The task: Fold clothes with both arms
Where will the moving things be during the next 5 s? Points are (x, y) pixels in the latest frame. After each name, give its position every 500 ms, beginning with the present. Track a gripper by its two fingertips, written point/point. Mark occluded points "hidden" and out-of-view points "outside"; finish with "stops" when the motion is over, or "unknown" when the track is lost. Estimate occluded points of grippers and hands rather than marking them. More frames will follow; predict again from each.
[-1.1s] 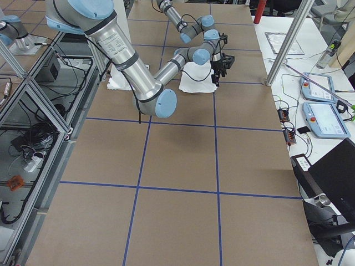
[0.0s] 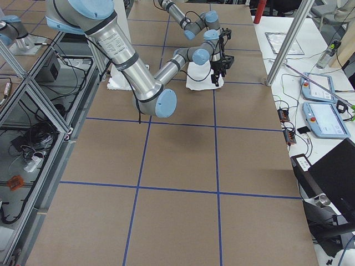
robot's left gripper: (224, 58)/(224, 58) (224, 58)/(224, 59) (224, 58)/(223, 59) (224, 47)/(221, 52) (218, 29)/(212, 35) (214, 11)/(208, 17) (208, 5)/(205, 11) (201, 1)/(197, 5) outside/(195, 2) outside/(194, 1) outside/(192, 0)
robot's right gripper: (223, 78)/(218, 86) (223, 78)/(218, 86) (222, 78)/(217, 87) (224, 82)/(220, 91) (227, 100)/(227, 111) (220, 140)/(224, 154) (190, 181)/(191, 200) (178, 182)/(178, 203) (179, 173)/(179, 193) stops

